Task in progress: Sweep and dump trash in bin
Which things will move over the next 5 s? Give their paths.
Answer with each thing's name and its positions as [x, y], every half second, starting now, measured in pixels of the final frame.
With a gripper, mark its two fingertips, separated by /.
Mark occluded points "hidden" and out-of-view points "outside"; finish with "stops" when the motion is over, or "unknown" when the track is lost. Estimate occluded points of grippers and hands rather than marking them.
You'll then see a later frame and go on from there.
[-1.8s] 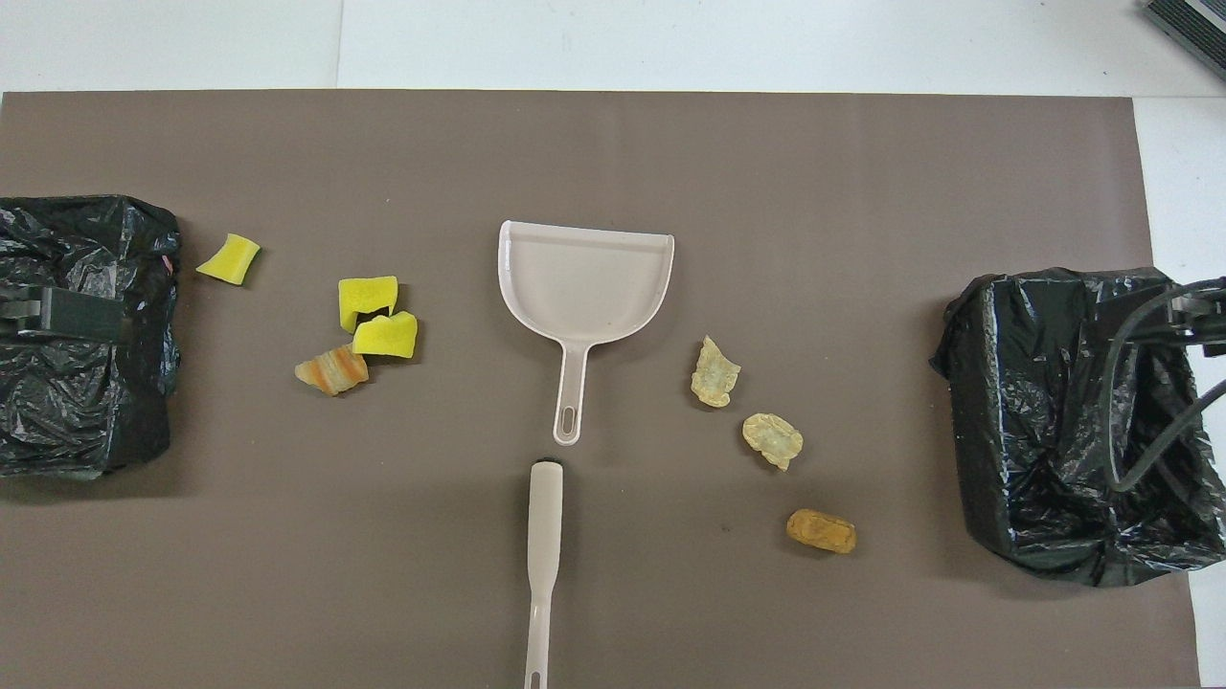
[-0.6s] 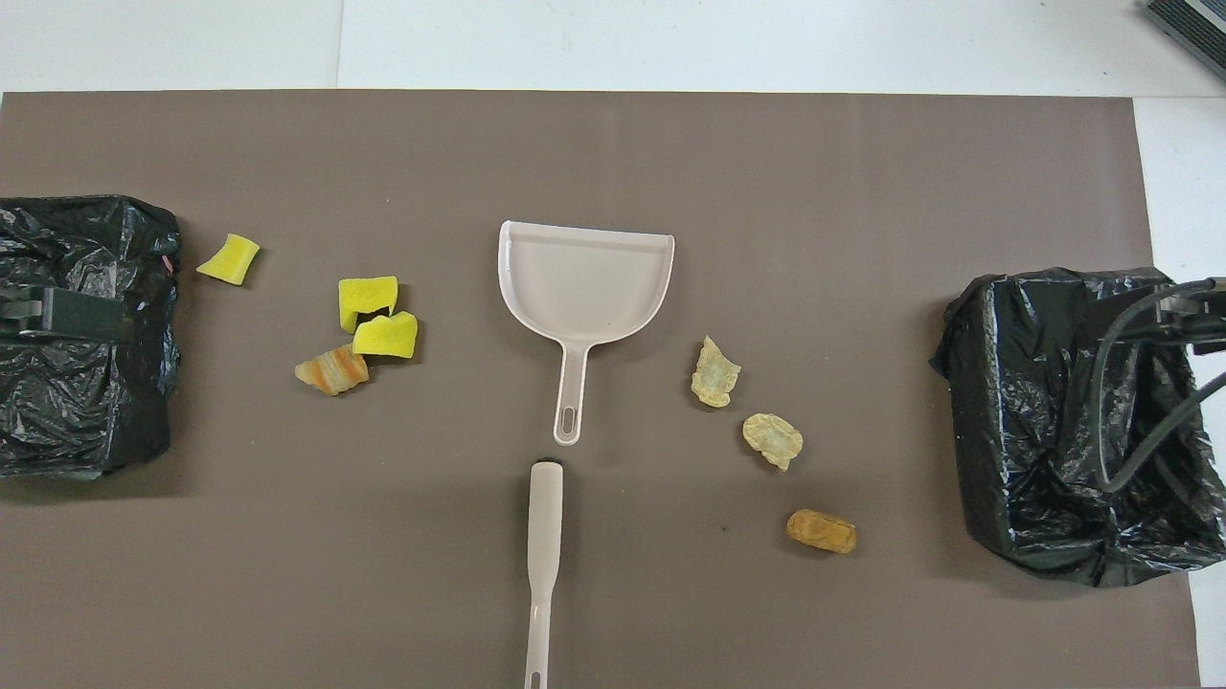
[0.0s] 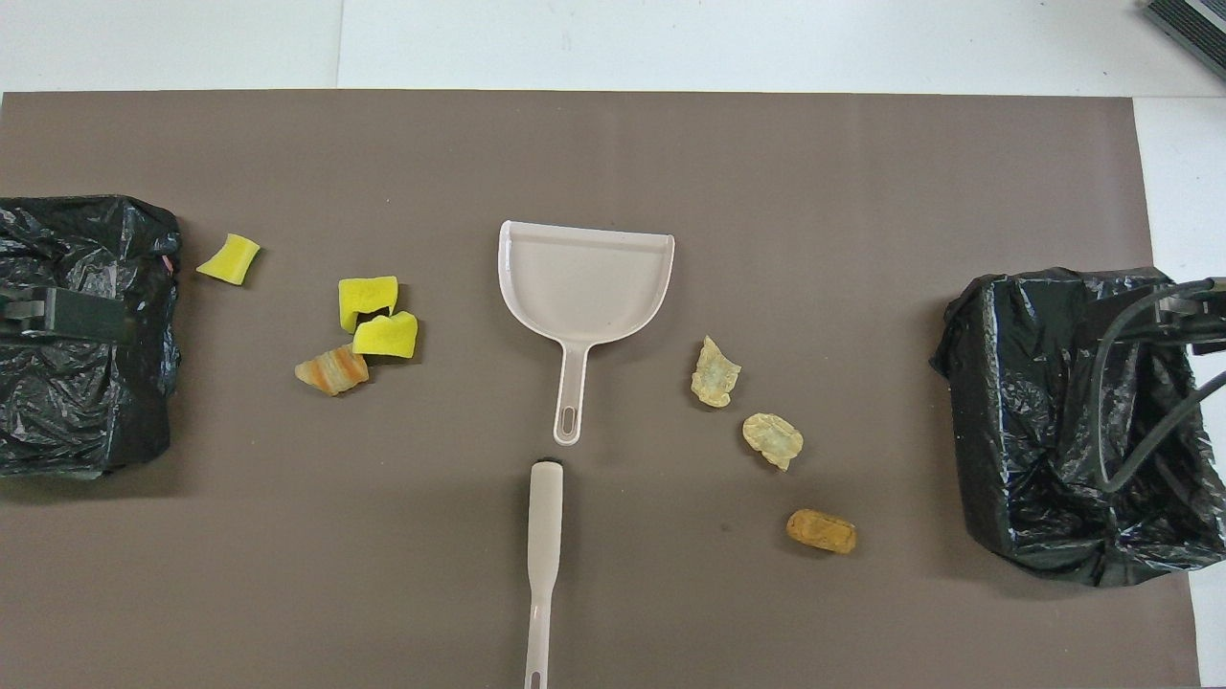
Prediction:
beige hand brush: [544, 576] [544, 576] [544, 576] [544, 576] [544, 576] [544, 576] [544, 576] [544, 576] [543, 576] [515, 575] [448, 543]
robot's left gripper: [119, 330]/[0, 335] [118, 336]/outside [172, 345]/[55, 343] [332, 479]/[224, 465] [473, 610]/[375, 589] [549, 646]/[464, 625] [582, 635]/[508, 620] [579, 640]/[506, 625] [565, 649]/[519, 638] [550, 651]/[529, 647] [439, 633]/[413, 634]
robot's right gripper: [1192, 339]/[1084, 334] [1192, 340]/[1084, 334] [1179, 344]/[1072, 340] [1134, 346]/[1031, 346] [988, 326]/[895, 327] [813, 325]/[731, 321] [681, 364]/[607, 352] [669, 360]/[596, 346] stops

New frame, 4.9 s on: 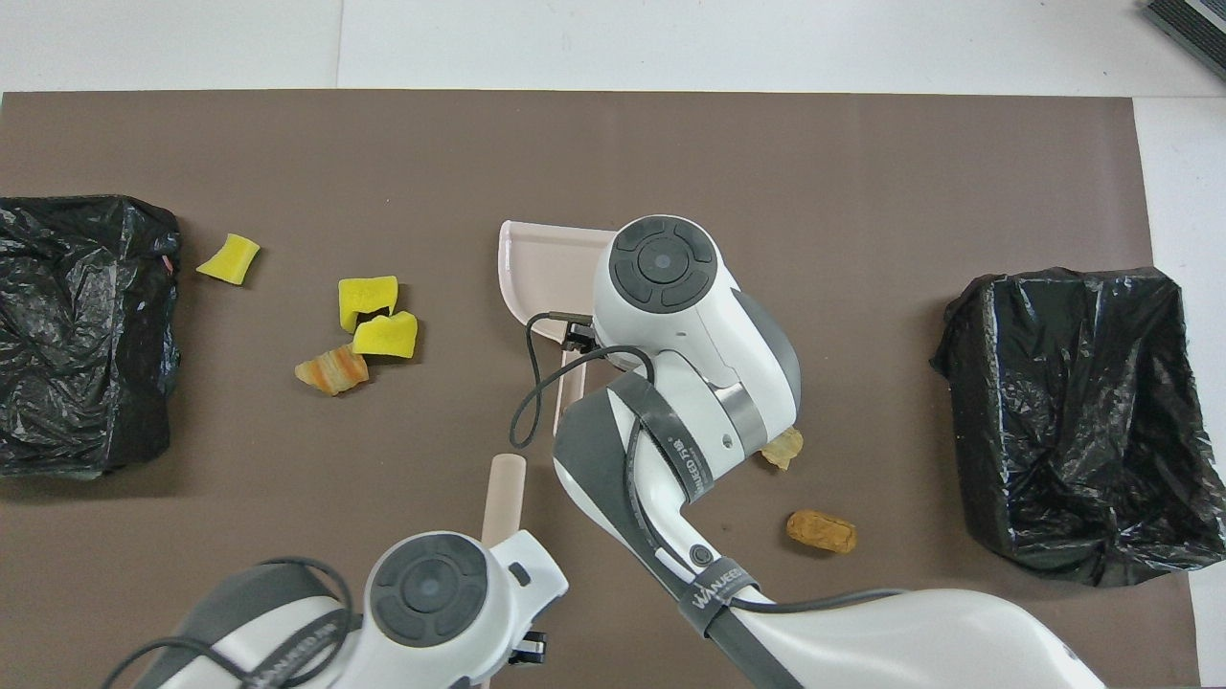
beige dustpan: [584, 302] [584, 302] [584, 302] [584, 302] [584, 302] [597, 283] [612, 264] [610, 311] [621, 333] stops
beige hand brush: [494, 574] [331, 466] [168, 357] [168, 310] [183, 301] [236, 319] [308, 343] [296, 366] [259, 386] [249, 412] [232, 424]
small yellow sponge piece: [230, 258] [230, 258] [230, 258] [230, 258] [232, 258] [270, 266] [334, 282] [331, 307] [287, 332] [297, 366] [303, 368]
notched yellow sponge piece: [366, 299] [366, 299] [366, 299] [366, 299] [366, 299] [366, 299] [370, 301] [416, 320] stops
yellow sponge piece: [387, 337] [387, 337] [387, 337] [387, 337] [387, 337] [387, 337] [390, 339] [416, 364] stops
striped croissant piece: [333, 369] [333, 369] [333, 369] [333, 369] [333, 369] [335, 369] [339, 371] [351, 385] stops
robot's left gripper: [496, 651]/[472, 649] [290, 542]/[263, 546] [179, 424]/[152, 428] [174, 375]/[148, 375] [183, 365]/[158, 364] [217, 383]/[193, 381] [315, 405]/[292, 404] [308, 431]/[284, 432] [267, 461]/[244, 465] [269, 480]/[247, 484] [215, 488]/[191, 492]
robot's right gripper: [667, 363]/[593, 349] [622, 382]/[549, 372] [596, 406]/[526, 402] [600, 395]/[547, 392] [591, 393]/[555, 391] [605, 372]/[581, 371] [680, 348]/[657, 361] [708, 346]/[697, 369] [717, 338]/[714, 362] stops

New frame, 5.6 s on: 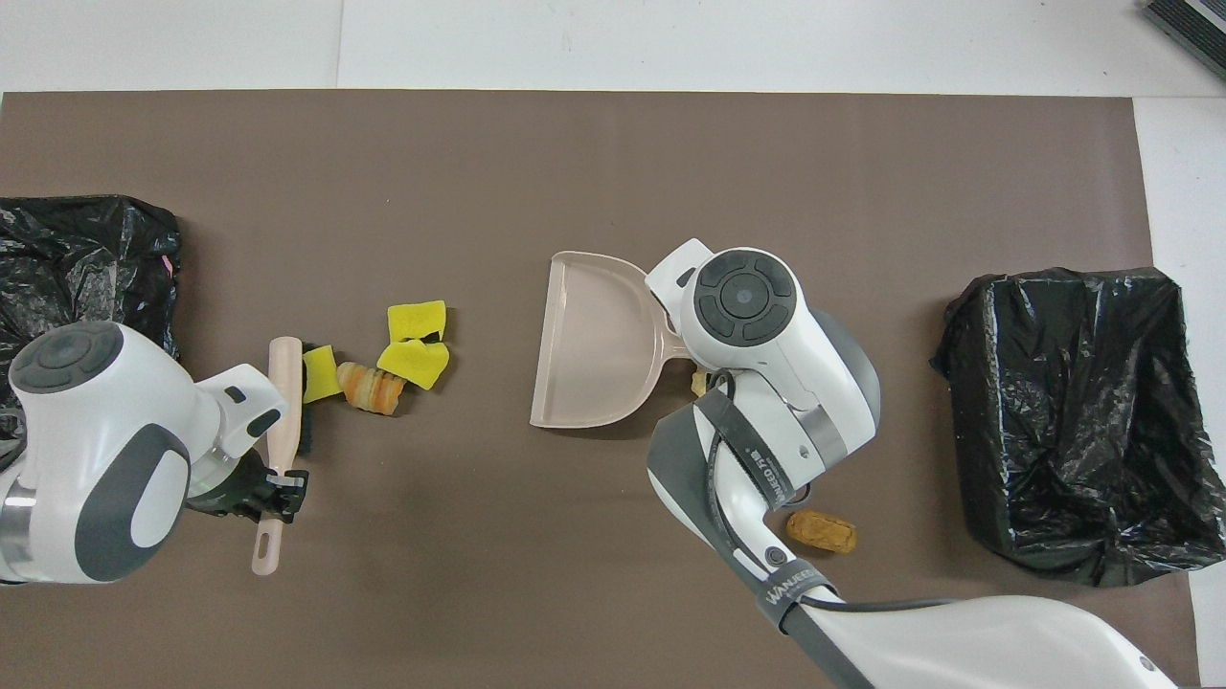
beige dustpan: [619, 343] [600, 347] [589, 350] [586, 352] [588, 359] [586, 363] [584, 366] [584, 370] [584, 373] [589, 371] [597, 364]
beige hand brush: [278, 452] [369, 432] [440, 423] [404, 392] [368, 388] [435, 416] [462, 419] [357, 341] [415, 351] [448, 387] [441, 431]
small yellow sponge piece: [320, 373] [401, 349] [469, 340] [483, 340] [471, 339] [505, 348] [534, 357] [533, 360] [534, 362] [540, 370] [551, 377]
notched yellow sponge piece: [416, 320] [441, 298] [475, 287] [491, 285] [490, 287] [495, 288] [498, 289] [499, 289] [515, 298] [549, 315] [572, 322]
yellow sponge piece: [416, 364] [461, 344] [512, 333] [534, 330] [531, 333] [551, 330] [569, 328] [572, 331] [580, 335] [593, 353] [607, 372]
striped croissant piece: [370, 389] [424, 387] [474, 388] [487, 388] [479, 387] [499, 400] [514, 412] stops
robot's left gripper: [285, 511]/[263, 513] [385, 481]/[364, 484] [478, 489]/[457, 490] [415, 447]/[392, 450] [361, 450]/[338, 449] [446, 501]/[424, 497] [473, 491]/[450, 488] [332, 396]/[311, 391] [403, 410]/[384, 402] [456, 456]/[438, 447] [415, 480]/[392, 484]
robot's right gripper: [718, 334]/[716, 358] [700, 331]/[700, 354] [686, 337]/[686, 360] [686, 337]/[686, 360] [690, 343]/[690, 367] [690, 353]/[690, 376] [690, 353]/[690, 376] [694, 364]/[693, 388] [695, 375]/[692, 399] [697, 374]/[694, 397] [706, 367]/[703, 390]

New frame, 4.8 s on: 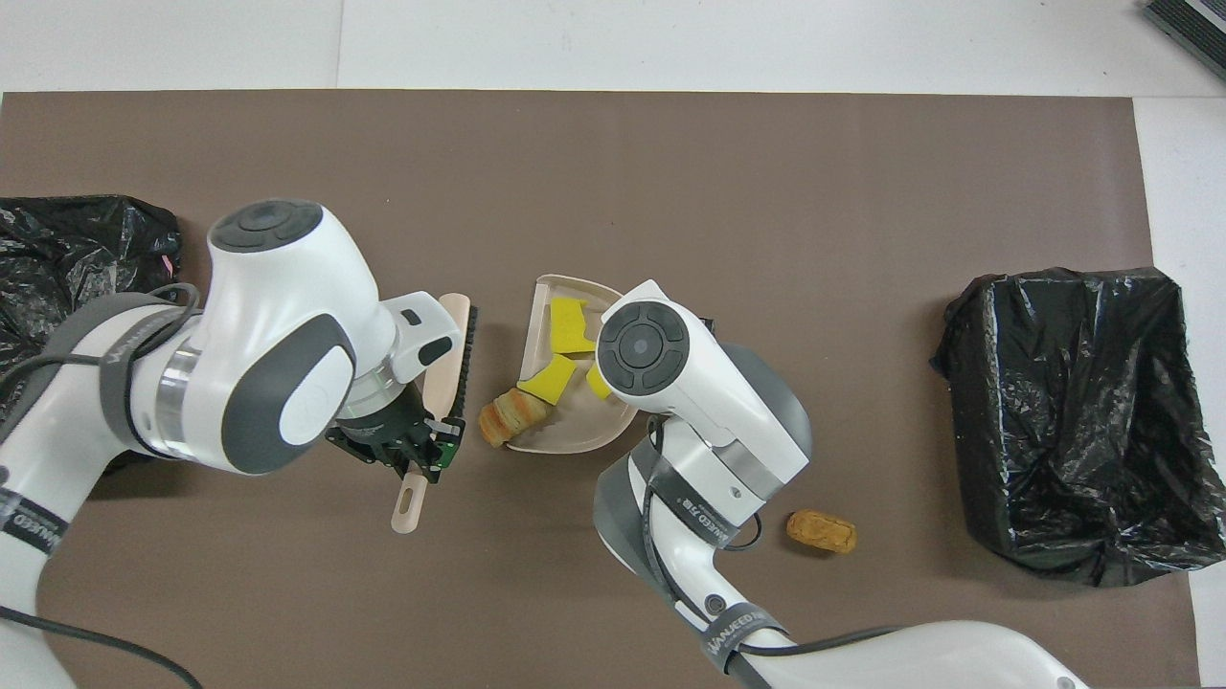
beige dustpan: [594, 367] [601, 360] [598, 358] [596, 353] [650, 333] [795, 316] [1015, 322] [1146, 374] [1195, 409] [1212, 417] [1219, 410]
beige hand brush: [437, 408] [446, 462] [480, 449] [482, 433] [382, 419] [317, 418] [441, 456] [527, 506] [551, 529] stops
small yellow sponge piece: [548, 381] [555, 371] [556, 353] [560, 336] [616, 316] [753, 299] [967, 305] [1096, 354] [1116, 396] [1090, 408] [1067, 407]
notched yellow sponge piece: [569, 325] [576, 318] [551, 305] [534, 292] [587, 268] [718, 249] [928, 254] [1052, 308] [1072, 352] [1049, 366] [1046, 360]
yellow sponge piece: [603, 377] [613, 366] [604, 358] [603, 349] [663, 329] [803, 310] [1022, 318] [1155, 362] [1184, 396] [1147, 400] [1100, 413]
striped croissant piece: [511, 413] [517, 408] [550, 399] [579, 389] [634, 374] [776, 358] [990, 364] [1125, 410] [1159, 445] [1138, 450] [1074, 452]
robot's left gripper: [434, 471]/[412, 470] [464, 517]/[443, 523] [533, 507]/[512, 509] [490, 492]/[468, 492] [380, 490]/[355, 490] [313, 487]/[287, 488] [453, 523]/[428, 524] [580, 581]/[557, 583] [564, 587]/[543, 589] [569, 587]/[531, 589] [534, 487]/[461, 506]
robot's right gripper: [703, 370]/[700, 393] [709, 359]/[706, 383] [696, 351]/[694, 374] [700, 345]/[699, 369] [765, 327]/[763, 352] [920, 295]/[920, 323] [1165, 303]/[1166, 332] outside outside outside outside

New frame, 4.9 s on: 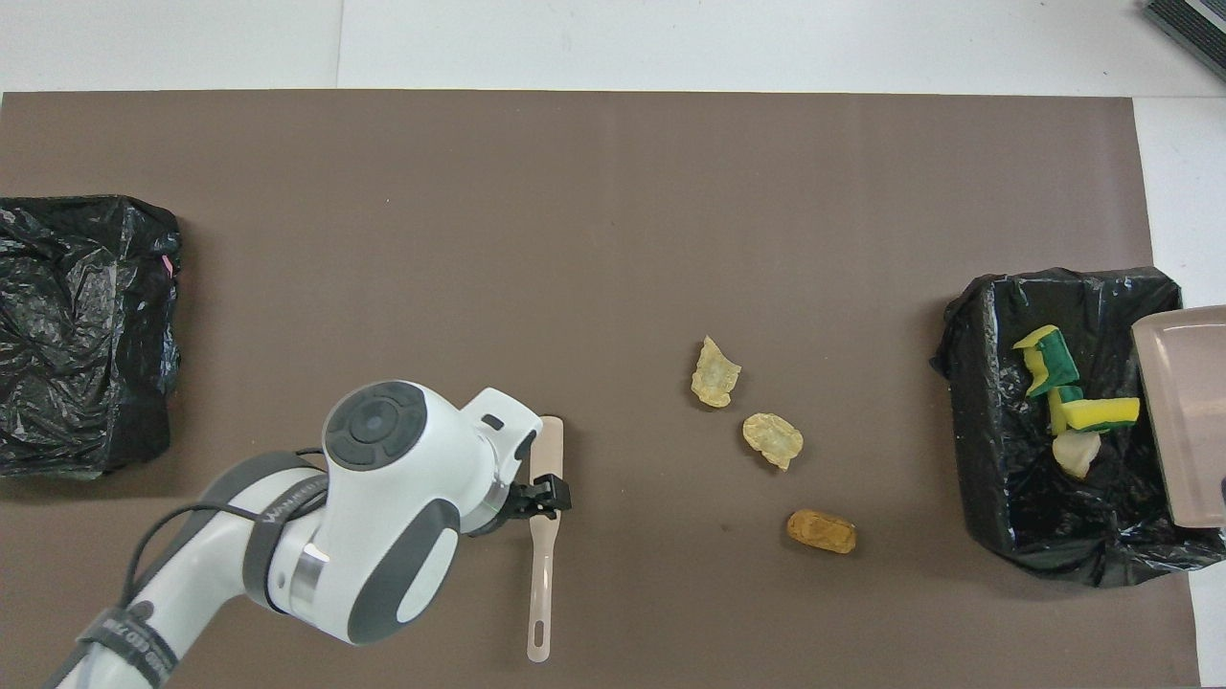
beige dustpan: [1218, 413] [1191, 383] [1079, 327] [930, 265] [787, 234] [664, 232] [584, 240] stops
robot's left gripper: [551, 511]/[478, 527] [404, 410]/[328, 425] [229, 367]/[142, 370] [139, 379]/[29, 380] [142, 384]/[31, 384] [138, 365]/[27, 367] [133, 327]/[22, 329] stops
robot's right gripper: outside outside outside [1028, 359]/[1004, 376] [831, 335]/[806, 341] [673, 339]/[648, 340] [589, 341]/[566, 340] [588, 325]/[563, 324] [620, 324]/[549, 319] [659, 344]/[580, 339] [608, 461]/[530, 452]

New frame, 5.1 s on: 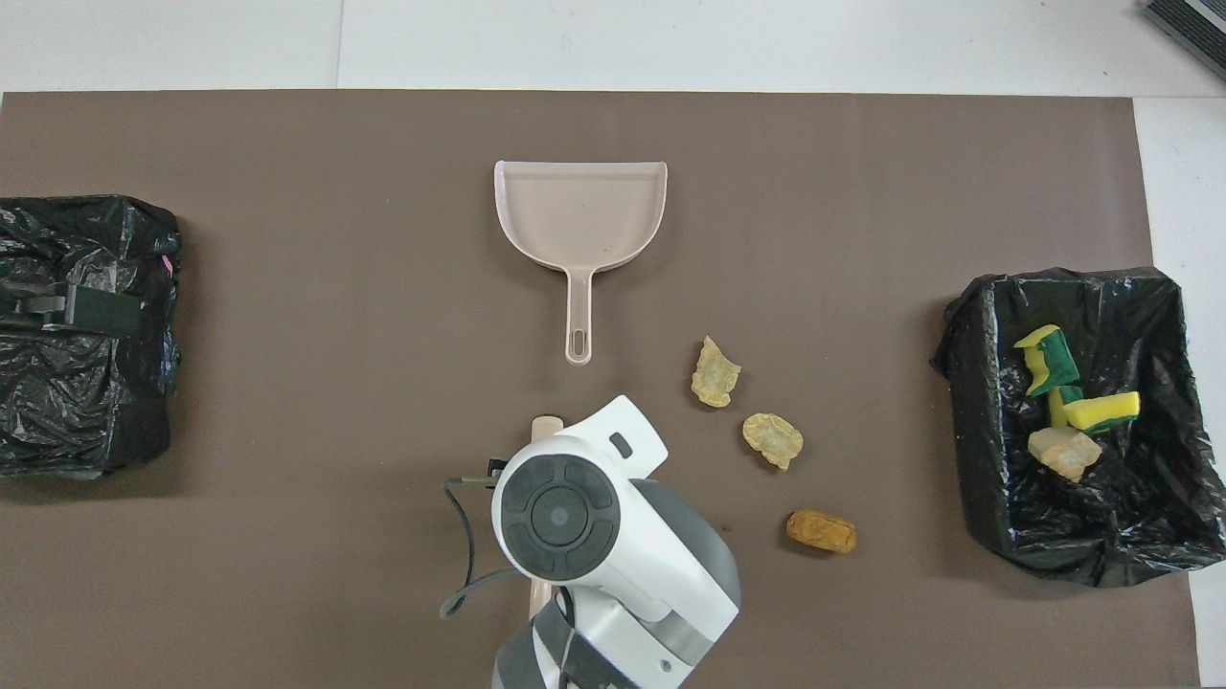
beige dustpan: [580, 235] [580, 235] [580, 235] [580, 235] [580, 235] [580, 235] [580, 235] [580, 235] [552, 205] [484, 204] [416, 303]
beige hand brush: [544, 534] [544, 534] [544, 534] [547, 535] [592, 535] [702, 530] [787, 541] [813, 570] [800, 545] [772, 475] [811, 473]
pale dumpling: [772, 440] [772, 440] [772, 440] [772, 440] [772, 440] [772, 440] [772, 440] [772, 440] [772, 440] [757, 417] [756, 410]
orange-brown nugget: [822, 530] [822, 530] [822, 530] [822, 530] [822, 530] hidden hidden [822, 530] [806, 506] hidden [799, 457]
robot's left gripper: [135, 326]/[24, 328] [156, 321]/[47, 321] [325, 239]/[232, 248] [487, 240]/[404, 251] [599, 287]/[524, 289] [610, 321]/[540, 319] [607, 317]/[538, 314] [593, 309]/[553, 308] [547, 285]/[523, 283] [427, 280]/[405, 266] [290, 348]/[280, 324]
robot's right gripper: [604, 476]/[526, 468] [585, 551]/[514, 544] [580, 579]/[518, 574] [560, 585]/[531, 581] [580, 589]/[559, 586] [698, 579]/[678, 569] [813, 566]/[794, 552] [799, 633]/[781, 618] [777, 589]/[759, 575] [751, 514]/[733, 503] [799, 519]/[778, 510]

